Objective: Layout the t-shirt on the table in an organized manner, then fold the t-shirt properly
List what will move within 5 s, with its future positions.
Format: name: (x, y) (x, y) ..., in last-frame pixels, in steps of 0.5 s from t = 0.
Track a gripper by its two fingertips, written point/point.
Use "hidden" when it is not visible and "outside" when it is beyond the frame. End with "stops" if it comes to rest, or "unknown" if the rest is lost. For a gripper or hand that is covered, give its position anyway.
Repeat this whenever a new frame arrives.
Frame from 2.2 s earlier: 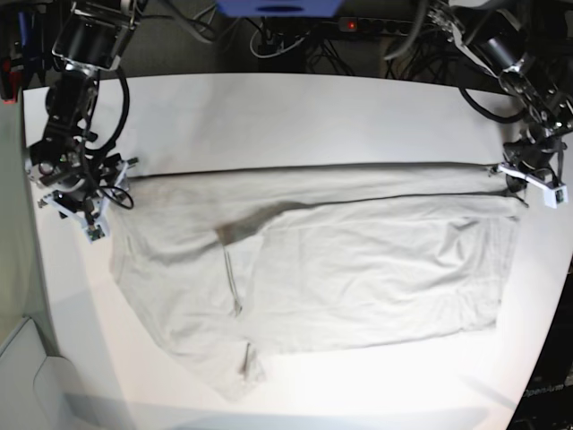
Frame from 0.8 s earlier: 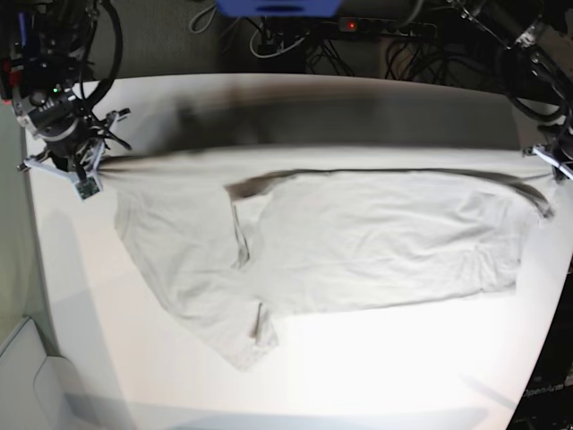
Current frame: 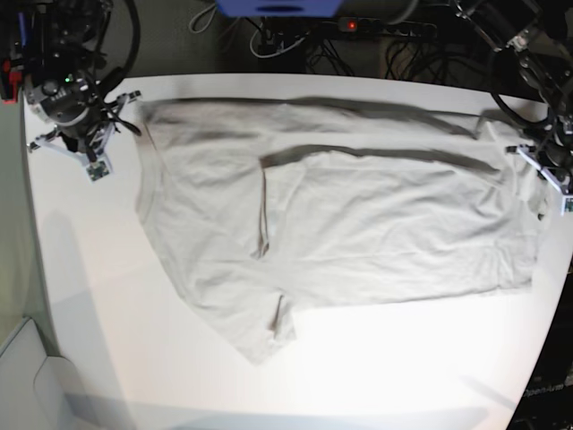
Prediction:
light grey t-shirt: (323, 208) (323, 208) (323, 208) (323, 208) (318, 217) (316, 232) (318, 242) (315, 233) (312, 217) (308, 200) (308, 193)
robot's left gripper: (543, 173)/(541, 173) (543, 173)/(541, 173) (543, 173)/(541, 173) (543, 172)/(541, 172) (549, 174)/(547, 174) (568, 179)/(566, 179) (562, 190)/(560, 190) (552, 160)/(550, 160) (548, 144)/(547, 144) (542, 154)/(540, 154) (537, 143)/(536, 143)
robot's right gripper: (105, 144)/(104, 145) (152, 126)/(127, 138) (172, 118)/(148, 132) (165, 118)/(162, 120) (112, 145)/(111, 146) (107, 213)/(106, 213) (113, 247)/(112, 248) (113, 188)/(111, 189) (130, 115)/(129, 116) (116, 107)/(115, 108) (121, 88)/(120, 89)

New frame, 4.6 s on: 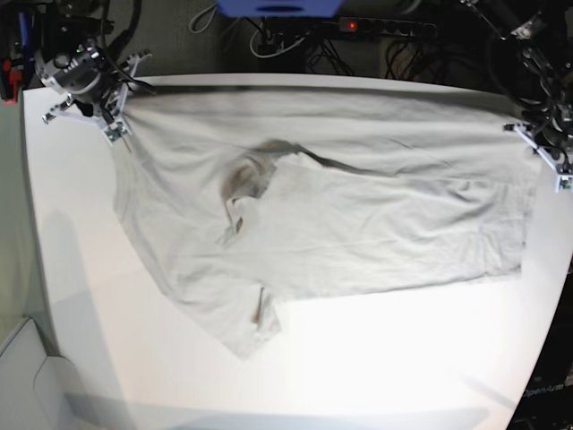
robot's left gripper: (538, 146)/(536, 146) (539, 138)/(537, 138) (544, 131)/(542, 130) (559, 127)/(527, 123) outside/(541, 197) (558, 229)/(526, 235) (526, 264)/(497, 272) (512, 268)/(482, 273) (512, 267)/(482, 272) (530, 259)/(501, 264) (522, 251)/(496, 260)
robot's right gripper: (115, 105)/(114, 106) (121, 89)/(120, 89) (127, 85)/(108, 96) (120, 107)/(99, 120) (79, 224)/(56, 235) (150, 265)/(131, 278) (188, 274)/(170, 284) (178, 289)/(160, 298) (180, 273)/(162, 280) (175, 275)/(173, 276) (172, 275)/(170, 276)

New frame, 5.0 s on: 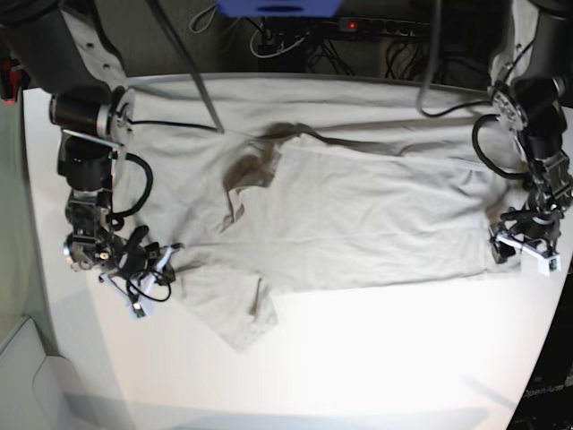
light grey t-shirt: (309, 191) (308, 191) (304, 190) (290, 185) (287, 181) (285, 177) (285, 170) (288, 165) stops
robot's left gripper: (522, 251)/(496, 260) (527, 247)/(504, 255) (504, 254)/(503, 254) (479, 249)/(478, 249) (478, 249)/(477, 249) (486, 255)/(485, 255) (488, 262)/(487, 262) (502, 257)/(501, 257) (502, 243)/(501, 243) stops
robot's right gripper: (172, 275)/(170, 276) (167, 272)/(165, 273) (152, 268)/(150, 269) (121, 258)/(118, 259) (111, 257)/(109, 258) (92, 252)/(90, 253) (96, 231)/(94, 232) (84, 186)/(82, 187) (79, 173)/(77, 174) (110, 184)/(80, 200) (134, 183)/(105, 197)

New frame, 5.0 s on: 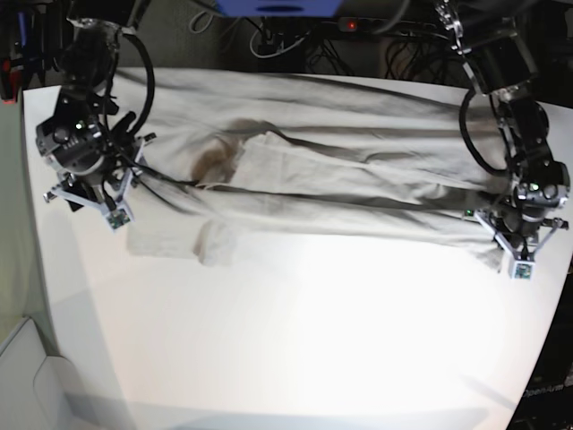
light grey t-shirt: (289, 164) (289, 164) (290, 164) (291, 164) (294, 164) (295, 164) (296, 163) (299, 159) (303, 152) (305, 145) (306, 140)
robot's left gripper: (501, 244)/(499, 244) (501, 245)/(499, 244) (501, 245)/(499, 245) (501, 244)/(500, 244) (507, 247)/(506, 247) (506, 248)/(504, 248) (506, 248)/(504, 248) (517, 250)/(516, 250) (514, 235)/(512, 235) (526, 212)/(525, 212) (535, 200)/(534, 201)
robot's right gripper: (134, 183)/(105, 197) (147, 171)/(119, 185) (142, 174)/(140, 176) (122, 196)/(119, 198) (134, 188)/(118, 197) (161, 184)/(128, 203) (145, 185)/(144, 186) (121, 198)/(120, 199) (140, 150)/(138, 151) (139, 141)/(137, 142) (145, 133)/(144, 134)

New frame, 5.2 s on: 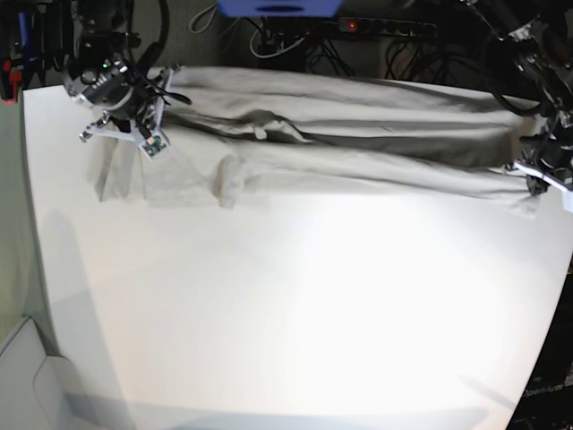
light grey t-shirt: (306, 138) (304, 135) (304, 135) (304, 136) (302, 135) (302, 135) (302, 135) (298, 138) (293, 141) (297, 139) (294, 134)
robot's left gripper: (533, 192)/(532, 193) (526, 167)/(525, 167) (538, 146)/(512, 151) (538, 146)/(512, 151) (537, 146)/(511, 152) (532, 150)/(506, 156) (528, 149)/(502, 155) (528, 152)/(502, 158) stops
robot's right gripper: (155, 122)/(154, 123) (158, 125)/(157, 126) (159, 125)/(157, 126) (154, 131)/(152, 132) (136, 120)/(118, 133) (127, 189)/(100, 205) (168, 203)/(143, 217) (160, 208)/(159, 209) (125, 203)/(124, 204) (133, 140)/(132, 140) (115, 111)/(113, 112)

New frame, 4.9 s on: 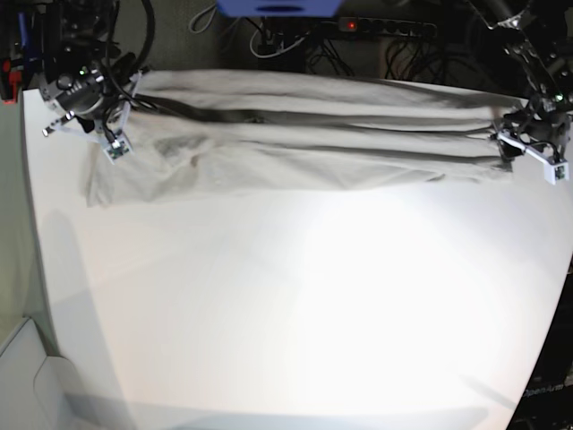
light grey t-shirt: (295, 134) (294, 133) (294, 133) (294, 133) (295, 133) (298, 135) (291, 141) (268, 144) (252, 145) (245, 145) (243, 146)
robot's left gripper: (530, 152)/(505, 158) (530, 155)/(504, 161) (531, 151)/(485, 158) (530, 156)/(484, 164) (518, 150)/(480, 158) (500, 161)/(496, 162) (506, 189)/(502, 189) (380, 202)/(376, 201) (276, 182)/(271, 181) (261, 179)/(257, 178) (255, 177)/(246, 174)
robot's right gripper: (113, 115)/(112, 116) (120, 112)/(119, 112) (137, 106)/(119, 116) (137, 111)/(120, 121) (139, 115)/(121, 125) (146, 115)/(129, 126) (160, 121)/(143, 132) stops

